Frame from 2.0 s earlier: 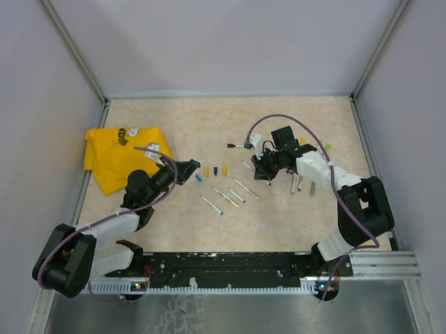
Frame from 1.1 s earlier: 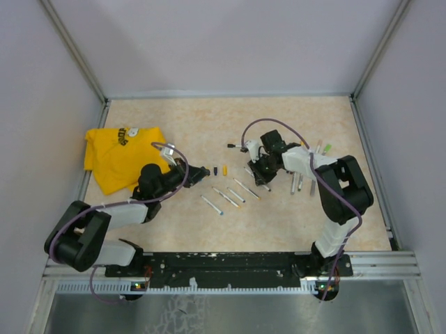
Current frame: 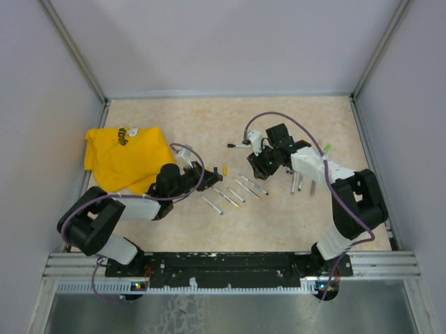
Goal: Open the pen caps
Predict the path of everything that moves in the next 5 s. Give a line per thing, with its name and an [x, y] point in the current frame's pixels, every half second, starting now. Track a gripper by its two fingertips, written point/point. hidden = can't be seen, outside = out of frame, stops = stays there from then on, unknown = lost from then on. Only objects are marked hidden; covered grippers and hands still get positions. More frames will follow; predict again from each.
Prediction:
dark blue pen cap: [220, 177] [227, 177] [231, 174] [235, 169] [237, 166] stops
robot's left gripper: [221, 176]/[221, 176] [228, 175]/[228, 175] [232, 173]/[232, 173] [235, 169]/[235, 169] [236, 166]/[236, 166] [232, 165]/[235, 165] [228, 165]/[236, 164] [217, 150]/[234, 149] [215, 136]/[233, 135] [216, 106]/[234, 103] [218, 107]/[236, 106]
robot's right gripper: [256, 176]/[261, 170] [258, 174]/[263, 168] [259, 173]/[264, 168] [260, 172]/[266, 167] [261, 172]/[266, 166] [261, 171]/[266, 166] [260, 171]/[266, 165] [260, 171]/[265, 165] [260, 170]/[266, 164] [262, 169]/[268, 163] [265, 169]/[270, 163]

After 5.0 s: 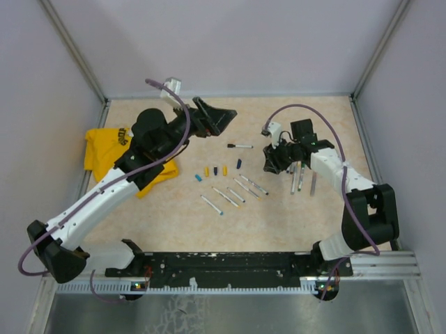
robot's left gripper: [217, 111]/[235, 111] [200, 147]/[219, 155] [187, 154]/[207, 164] [187, 163]/[207, 172] [189, 168]/[209, 177] [190, 169]/[209, 178] [190, 171]/[208, 180] [194, 176]/[211, 184] stops
robot's right gripper: [265, 169]/[270, 163] [262, 162]/[267, 156] [254, 158]/[257, 150] [254, 160]/[255, 152] [252, 162]/[253, 153] [253, 165]/[254, 157] [255, 165]/[256, 157] [254, 164]/[255, 156] [245, 150]/[247, 143] [242, 150]/[244, 141] [244, 149]/[244, 146]

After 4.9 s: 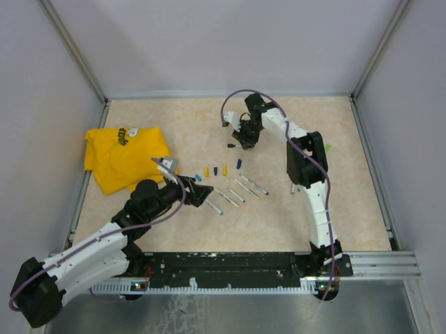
short white marker body: [243, 146] [247, 150] [256, 159] [256, 159] [255, 160] [254, 162] [243, 167] [239, 169] [238, 172] [241, 177] [240, 177]
black marker cap: [231, 145] [236, 148] [244, 154] [244, 154] [244, 153] [243, 152] [232, 157] [227, 159] [227, 162] [229, 165] [223, 161]
robot's left gripper: [195, 179]/[212, 186] [193, 175]/[210, 183] [195, 175]/[211, 183] [198, 176]/[213, 184] [205, 177]/[217, 185] [209, 174]/[219, 181] [213, 171]/[224, 174] [218, 161]/[229, 158] [228, 159]/[230, 158] [231, 163]/[231, 163] [228, 161]/[228, 160]
robot's right gripper: [243, 149]/[244, 145] [249, 152]/[249, 151] [257, 161]/[258, 159] [257, 160]/[257, 159] [260, 165]/[260, 164] [255, 162]/[256, 162] [244, 167]/[244, 167] [239, 170]/[240, 169] [237, 172]/[238, 171] [234, 177]/[237, 169] [230, 176]/[231, 175]

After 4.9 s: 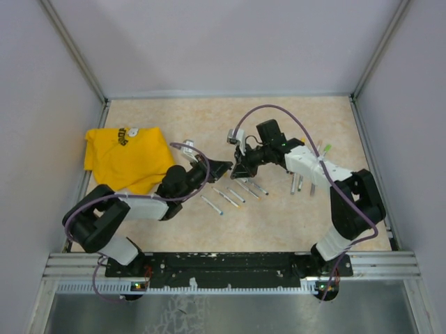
short white marker body: [240, 177] [244, 177] [258, 171] [269, 168] [269, 174] [266, 176] [264, 178] [262, 180] stops
black marker cap: [229, 165] [193, 139] [193, 156] [194, 171] [198, 177] [200, 179] [203, 178] [205, 178] [210, 176] [217, 172] [223, 169]
robot's left gripper: [230, 161]/[230, 161] [193, 135]/[193, 134] [191, 157]/[192, 157] [194, 169]/[195, 169] [199, 174]/[200, 174] [201, 177]/[202, 177] [203, 177]/[203, 177] [206, 178]/[206, 178] [212, 175]/[212, 175] [219, 170]/[220, 170] [222, 170]/[223, 169]
robot's right gripper: [231, 176]/[231, 175] [231, 178]/[231, 177] [246, 163]/[247, 163] [263, 165]/[264, 164] [264, 173]/[265, 172] [262, 177]/[263, 175] [261, 178]/[265, 174] [260, 169]/[267, 162] [260, 165]/[267, 157] [260, 163]/[267, 154] [262, 162]/[270, 153]

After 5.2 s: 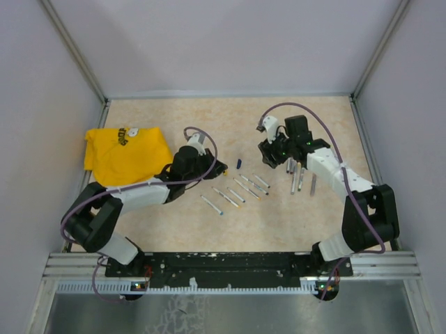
black marker cap: [225, 167] [234, 164] [244, 161] [248, 162] stops
robot's left gripper: [225, 166]/[226, 166] [233, 164]/[234, 163] [245, 159]/[246, 159] [247, 161]/[250, 161] [244, 160]/[249, 159] [239, 152]/[245, 152] [199, 167]/[218, 175] [187, 172]/[207, 180] stops
robot's right gripper: [264, 160]/[272, 152] [271, 157]/[280, 149] [274, 155]/[283, 148] [274, 155]/[284, 147] [274, 155]/[283, 147] [275, 155]/[285, 147] [289, 146]/[305, 139] [290, 155]/[299, 153] [287, 158]/[291, 157] [286, 160]/[290, 159] [285, 161]/[287, 160]

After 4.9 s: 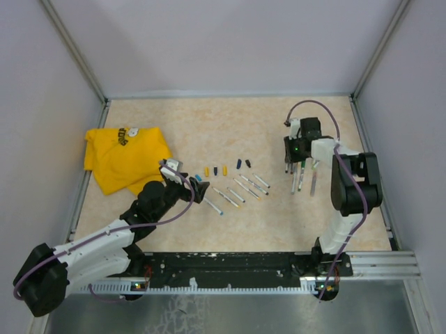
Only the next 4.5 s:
white pen with blue cap: [286, 159] [275, 160] [277, 161] [277, 161] [277, 161] [277, 161] [276, 161] [272, 160] [269, 158] [265, 155]
robot's left gripper: [188, 174]/[208, 182] [188, 174]/[208, 182] [191, 175]/[211, 184] [198, 177]/[216, 186] [204, 178]/[220, 186] [206, 179]/[221, 187] [208, 179]/[223, 188] stops
robot's right gripper: [285, 161]/[288, 160] [276, 164]/[278, 163] [277, 167]/[281, 164] [279, 166]/[280, 165] [279, 165]/[280, 165] [279, 166]/[281, 164] [279, 165]/[279, 165] [276, 161]/[277, 160] [274, 160]/[275, 159] [269, 160]/[269, 159]

